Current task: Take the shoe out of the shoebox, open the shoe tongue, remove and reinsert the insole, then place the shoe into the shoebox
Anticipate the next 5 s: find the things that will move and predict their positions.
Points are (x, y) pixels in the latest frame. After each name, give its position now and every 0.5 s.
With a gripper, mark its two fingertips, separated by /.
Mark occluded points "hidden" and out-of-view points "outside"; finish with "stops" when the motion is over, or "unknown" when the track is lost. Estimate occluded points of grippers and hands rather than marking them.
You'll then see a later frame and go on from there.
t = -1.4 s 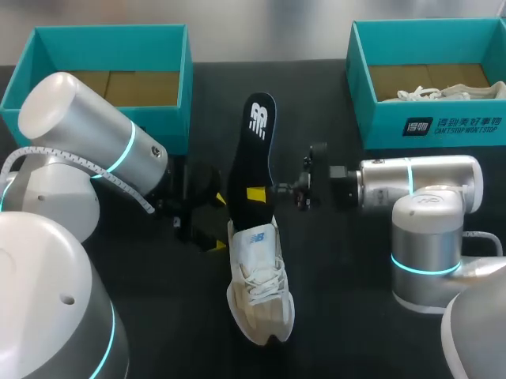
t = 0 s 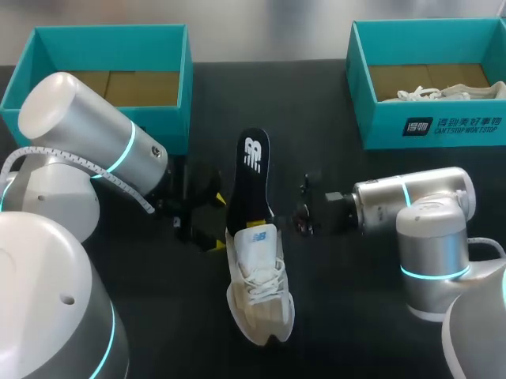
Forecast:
black insole with white logo: (251, 205) (252, 205) (253, 206) (254, 207) (254, 207) (254, 211) (253, 223) (252, 235) stops
robot's right gripper: (244, 224)/(244, 223) (244, 232)/(244, 231) (242, 227)/(243, 224) (240, 220)/(241, 214) (239, 204)/(240, 199) (239, 198)/(240, 197) (237, 212)/(237, 212) (235, 231)/(235, 231) (234, 227)/(235, 222) (235, 213)/(236, 208) (236, 210)/(237, 209)

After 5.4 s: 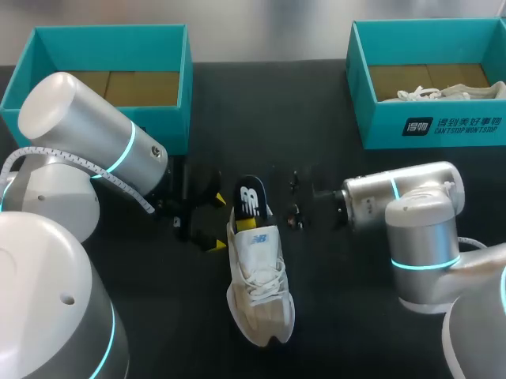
black insole with white logo: (255, 243) (254, 248) (255, 248) (255, 250) (255, 261) (256, 263) (257, 263) (257, 267) stops
robot's right gripper: (234, 223)/(234, 222) (231, 226)/(232, 225) (231, 219)/(235, 212) (236, 214)/(237, 214) (234, 233)/(235, 233) (232, 224)/(233, 223) (235, 214)/(238, 212) (235, 222)/(235, 222) (233, 228)/(235, 227) (234, 217)/(238, 214) (239, 217)/(239, 217)

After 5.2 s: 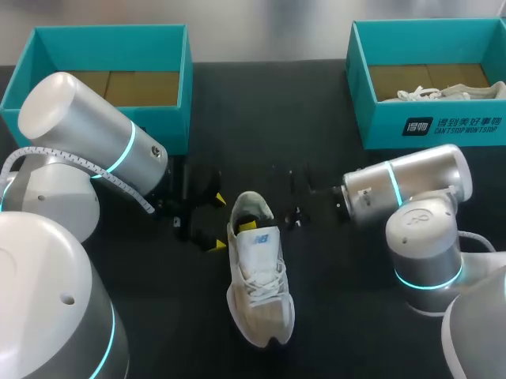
robot's left gripper: (220, 203)/(220, 241) (220, 203)/(220, 241) (220, 203)/(221, 241) (219, 204)/(220, 241) (218, 203)/(219, 240) (217, 203)/(217, 241) (213, 199)/(213, 237) (199, 191)/(198, 229) (187, 178)/(187, 215) (161, 163)/(151, 199) (127, 146)/(104, 179)
robot's right gripper: (238, 228)/(238, 227) (235, 227)/(237, 226) (234, 220)/(243, 216) (235, 218)/(245, 213) (236, 216)/(251, 210) (245, 213)/(263, 207) (250, 210)/(274, 204) (249, 200)/(279, 192) (248, 189)/(282, 181) (251, 187)/(285, 177) (262, 175)/(304, 161)

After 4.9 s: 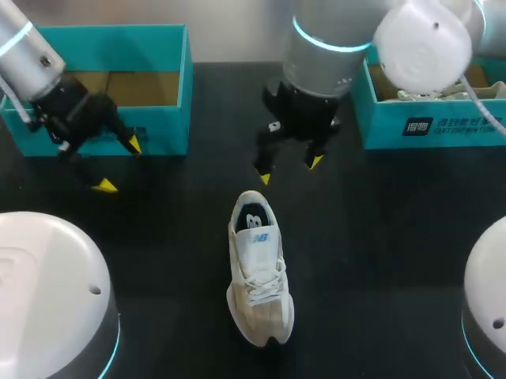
robot's left gripper: (134, 151)/(114, 185) (101, 129)/(72, 160) (81, 119)/(47, 148) (71, 113)/(35, 141) stops
robot's right gripper: (263, 175)/(303, 162) (243, 172)/(289, 160) (225, 182)/(269, 172) (228, 195)/(238, 193) (235, 195)/(235, 195) (239, 211)/(239, 211) (244, 223)/(244, 223) (257, 225)/(257, 225) (260, 229)/(260, 229) (265, 227)/(265, 227) (257, 232)/(257, 232)

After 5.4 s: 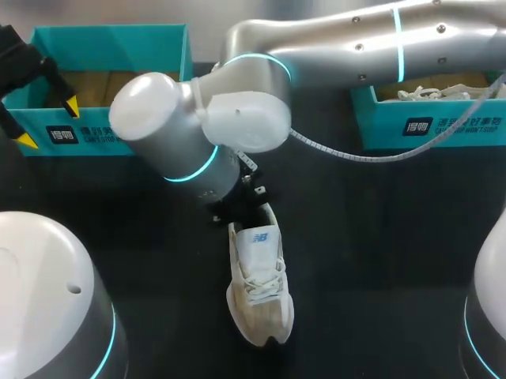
robot's right gripper: (262, 227)/(262, 227) (270, 231)/(270, 231) (266, 239)/(266, 239) (266, 230)/(266, 230) (267, 239)/(267, 239) (262, 230)/(262, 230) (258, 216)/(258, 216) (251, 221)/(251, 221) (245, 231)/(245, 231) (245, 229)/(245, 229) (251, 231)/(251, 231)

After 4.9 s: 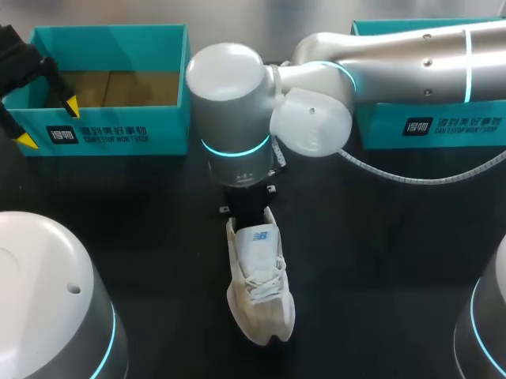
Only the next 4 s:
robot's right gripper: (250, 230)/(250, 230) (241, 238)/(257, 235) (229, 244)/(272, 235) (230, 244)/(274, 234) (231, 249)/(276, 240) (231, 256)/(278, 247) (228, 272)/(277, 262) (245, 268)/(257, 265) (246, 252)/(255, 249)

